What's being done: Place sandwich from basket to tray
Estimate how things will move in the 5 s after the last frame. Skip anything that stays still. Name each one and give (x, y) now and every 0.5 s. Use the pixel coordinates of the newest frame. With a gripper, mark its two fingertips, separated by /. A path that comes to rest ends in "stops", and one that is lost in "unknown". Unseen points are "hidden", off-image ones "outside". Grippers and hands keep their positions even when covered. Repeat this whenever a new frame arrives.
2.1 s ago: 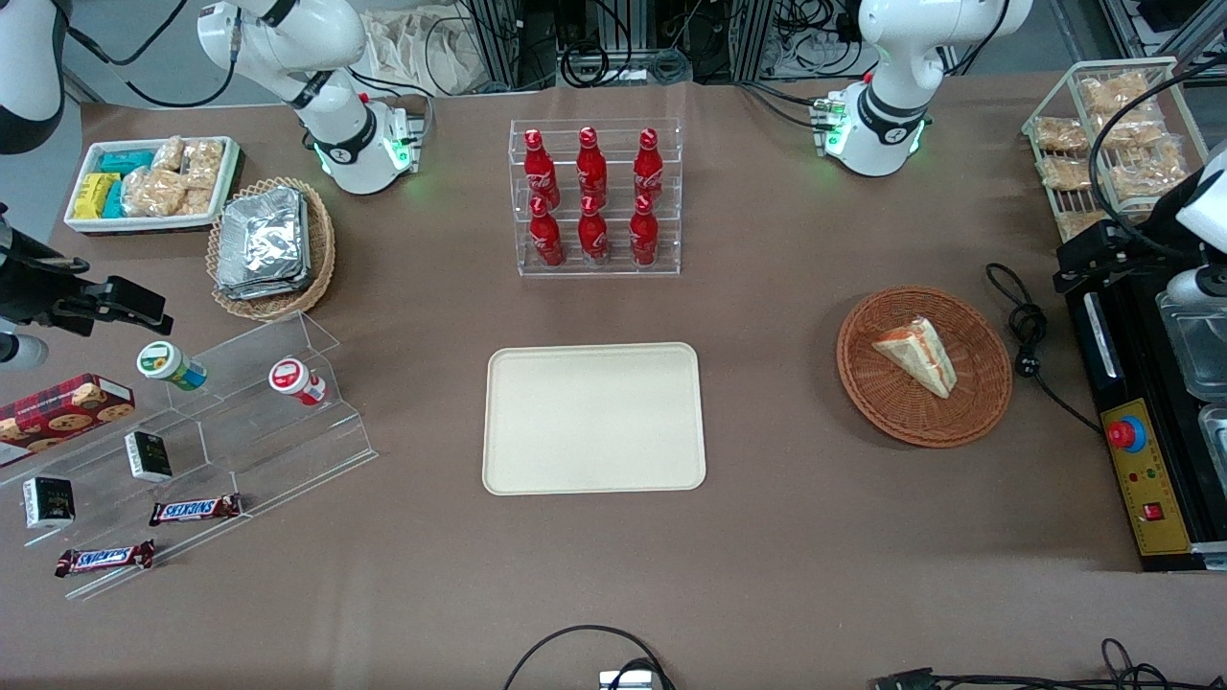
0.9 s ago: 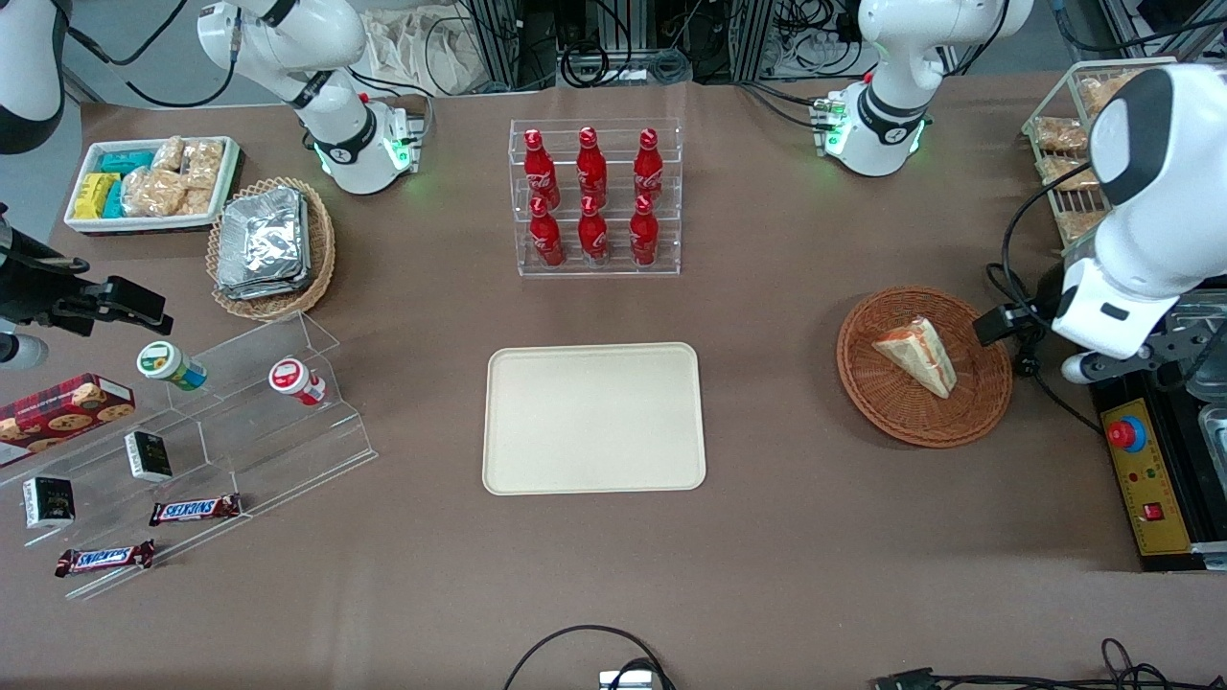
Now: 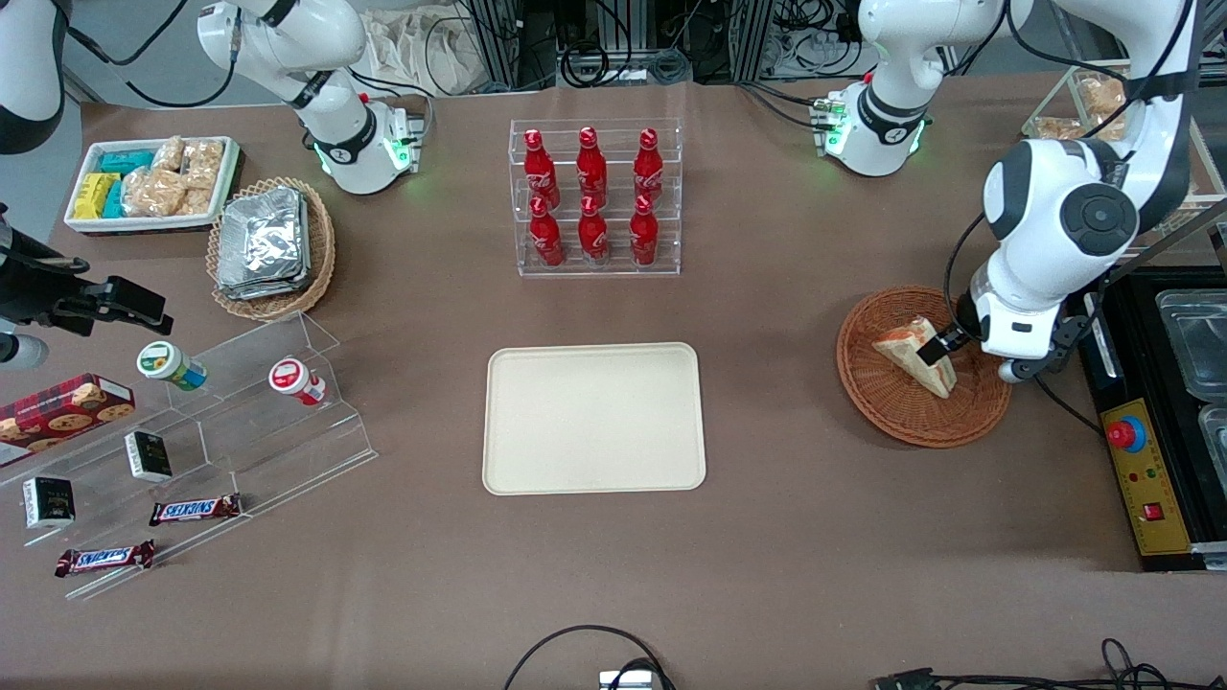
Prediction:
wrapped triangular sandwich: (920, 357) (920, 357) (920, 357) (920, 357) (920, 357) (924, 358) (930, 361) (914, 369) (855, 380) (794, 390) (734, 394)
gripper: (928, 358)/(971, 327) (910, 355)/(947, 323) (902, 357)/(937, 325) (896, 359)/(928, 330) (903, 353)/(917, 340) (910, 342)/(925, 334) (923, 333)/(942, 331) (921, 336)/(939, 339) (860, 341)/(876, 344) (791, 359)/(807, 362) (731, 356)/(747, 358)

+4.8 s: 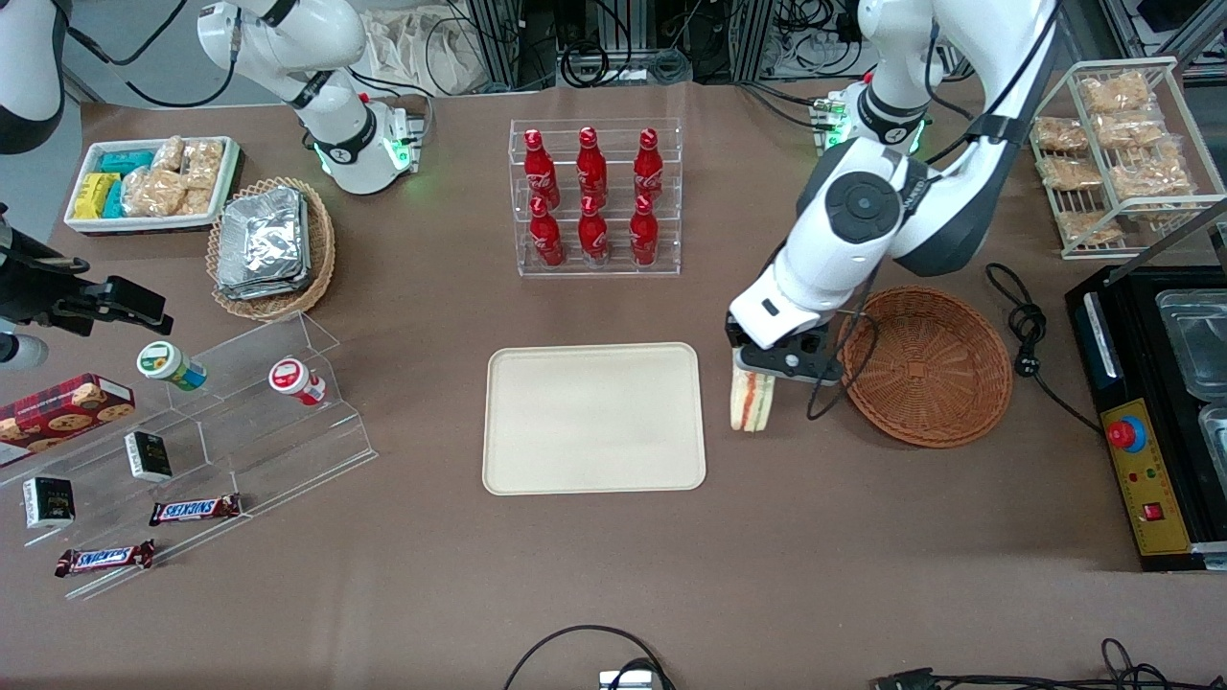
wrapped triangular sandwich: (752, 393) (697, 395) (667, 404) (659, 406) (658, 406) (660, 406) (669, 404) stops
gripper: (748, 357)/(763, 359) (695, 358)/(710, 361) (664, 371)/(679, 373) (652, 376)/(666, 378) (655, 379)/(669, 381) (649, 379)/(677, 382) (637, 383)/(688, 386) (649, 397)/(701, 398) (680, 420)/(738, 415) (747, 444)/(810, 429) (822, 451)/(887, 428)

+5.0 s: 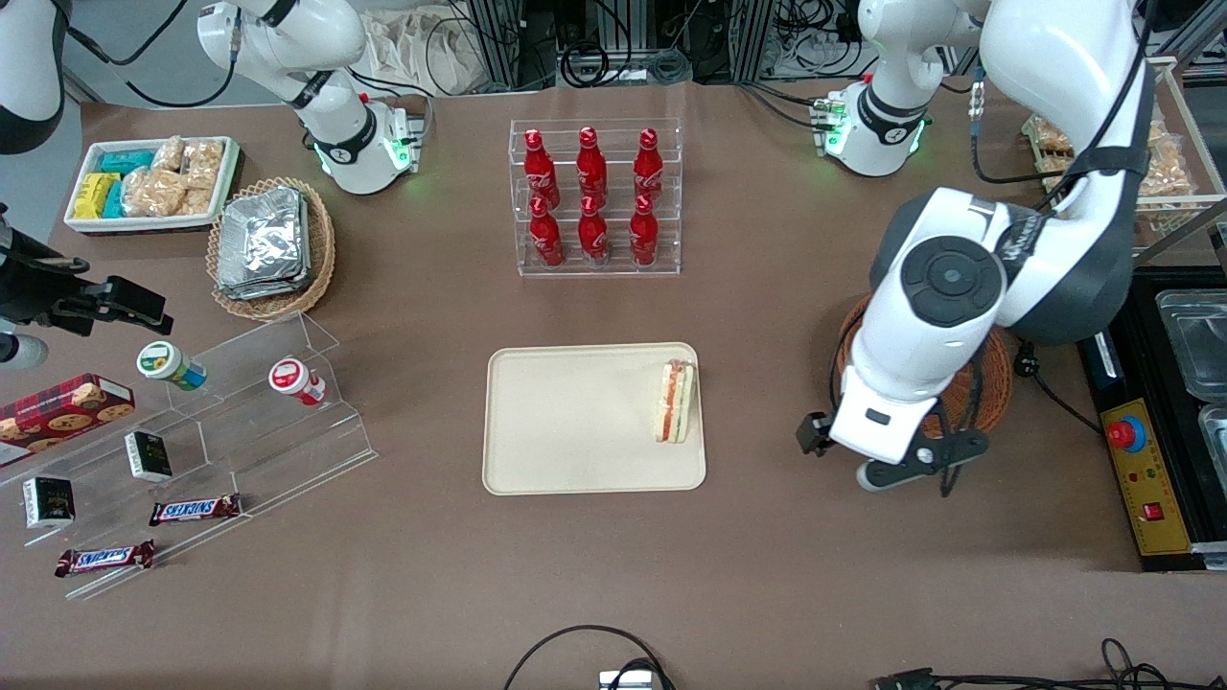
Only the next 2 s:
gripper: (820, 451)/(885, 428) (889, 453)/(955, 427) (943, 432)/(1014, 410) (1032, 376)/(1111, 362) (1054, 309)/(1139, 302)

